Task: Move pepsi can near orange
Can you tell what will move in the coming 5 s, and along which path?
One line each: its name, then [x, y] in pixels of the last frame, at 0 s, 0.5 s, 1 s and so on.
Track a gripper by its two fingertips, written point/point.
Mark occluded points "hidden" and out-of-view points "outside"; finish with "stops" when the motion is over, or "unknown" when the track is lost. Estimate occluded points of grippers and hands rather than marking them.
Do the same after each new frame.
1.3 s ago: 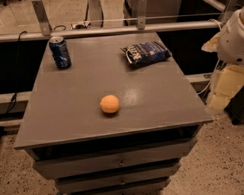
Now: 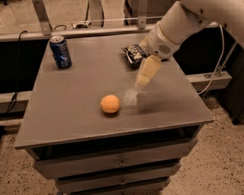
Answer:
blue pepsi can: [60, 53] [60, 53] [60, 53] [60, 53] [60, 53] [60, 53] [60, 53] [58, 53] [60, 53] [69, 53] [86, 57]
robot gripper: [138, 88]/[140, 45] [126, 83]/[130, 42] [114, 78]/[121, 39] [98, 72]/[109, 36] [80, 64]/[96, 34] [63, 60]/[81, 34] [51, 58]/[70, 34] [44, 55]/[57, 40] [46, 52]/[54, 42] [55, 52]/[62, 43] [72, 57]/[81, 45]

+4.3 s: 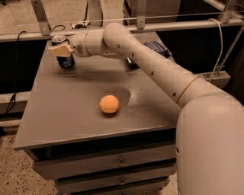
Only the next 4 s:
blue pepsi can: [63, 52] [80, 56] [98, 60] [106, 71] [109, 78] [109, 81] [108, 82] stops
robot gripper: [49, 50]/[56, 42] [67, 55]/[75, 44] [84, 61]/[93, 47] [93, 72]/[101, 56] [95, 80]/[104, 63] [95, 84]/[106, 64] [98, 92]/[112, 62] [108, 96]/[120, 60] [125, 93]/[134, 56]

